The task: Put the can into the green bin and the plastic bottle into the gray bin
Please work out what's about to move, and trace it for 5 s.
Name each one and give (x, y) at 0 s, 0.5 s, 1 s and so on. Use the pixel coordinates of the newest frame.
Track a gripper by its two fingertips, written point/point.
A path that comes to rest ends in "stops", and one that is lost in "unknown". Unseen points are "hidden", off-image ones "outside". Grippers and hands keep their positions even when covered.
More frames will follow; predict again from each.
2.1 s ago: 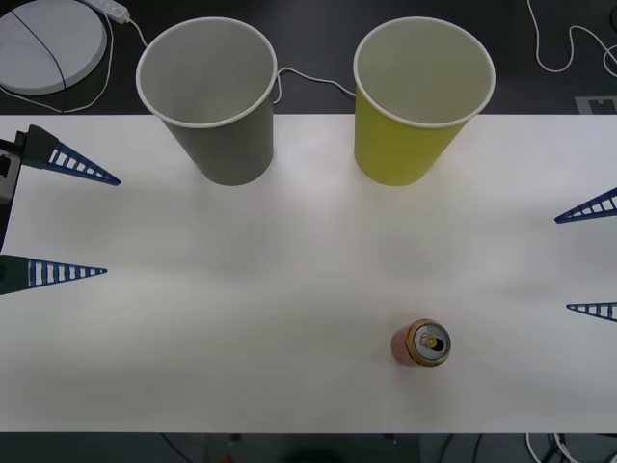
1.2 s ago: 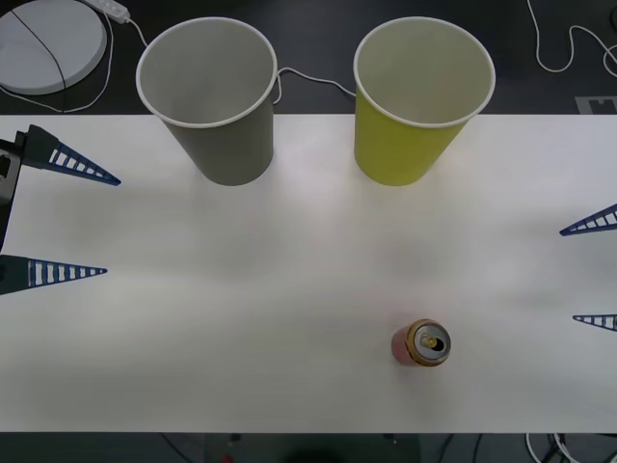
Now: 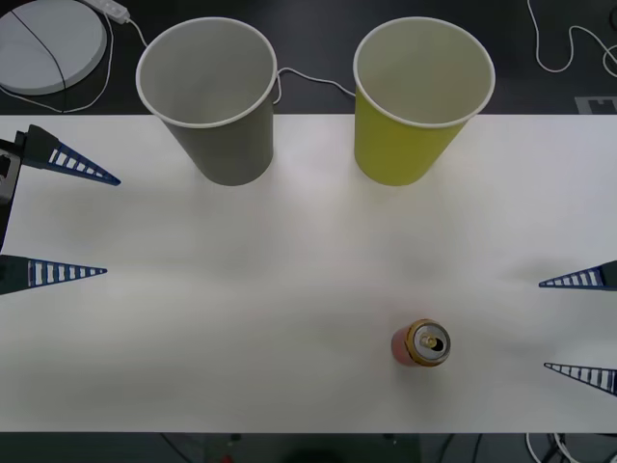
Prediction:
red and gold soda can: (421, 343) (421, 343) (421, 343) (421, 343) (421, 343) (420, 343) (417, 342) (425, 334) (451, 317) (490, 293) (536, 256)
robot's right gripper: (546, 364)/(541, 289) (512, 370)/(514, 299) (468, 376)/(475, 309) (433, 383)/(441, 317) (402, 379)/(413, 314) (392, 373)/(402, 312) (394, 351)/(397, 334) (398, 344)/(400, 328) (433, 332)/(434, 315) (466, 313)/(470, 297) (511, 285)/(517, 271)

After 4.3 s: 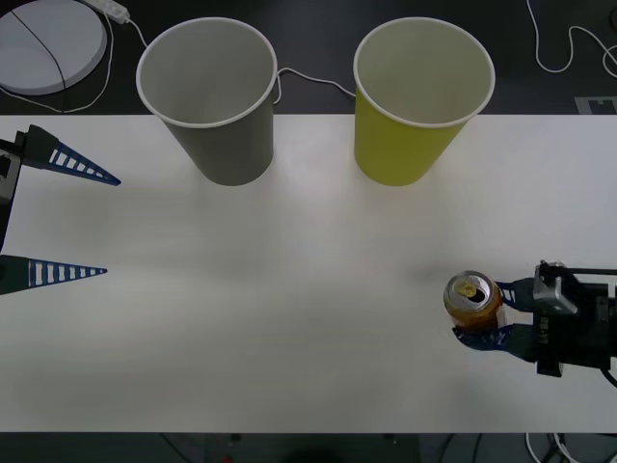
red and gold soda can: (474, 305) (521, 268) (567, 232) (598, 177) (563, 92) (505, 52) (464, 42) (446, 37) (403, 122) (388, 117) (390, 115)
robot's right gripper: (455, 321)/(457, 304) (493, 298)/(498, 283) (553, 252)/(562, 241) (581, 196)/(590, 186) (534, 107)/(544, 97) (472, 68)/(483, 57) (434, 58)/(444, 48) (428, 57)/(438, 45) (425, 69)/(461, 20) (468, 66)/(500, 16) (521, 114)/(540, 53)

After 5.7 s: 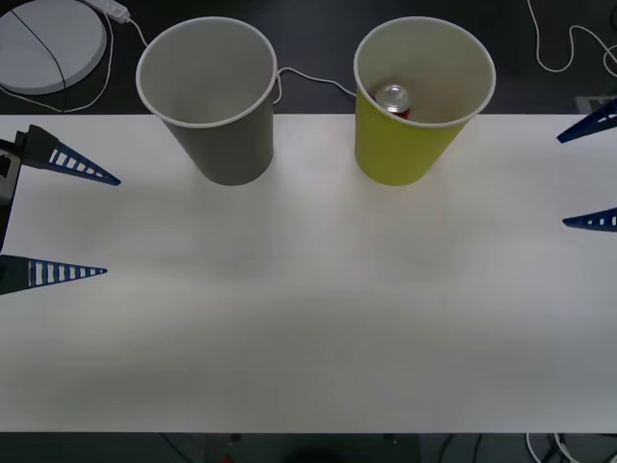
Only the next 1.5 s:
robot's right gripper: (569, 223)/(561, 146) (568, 271)/(555, 190) (554, 293)/(544, 213) (551, 306)/(542, 227)

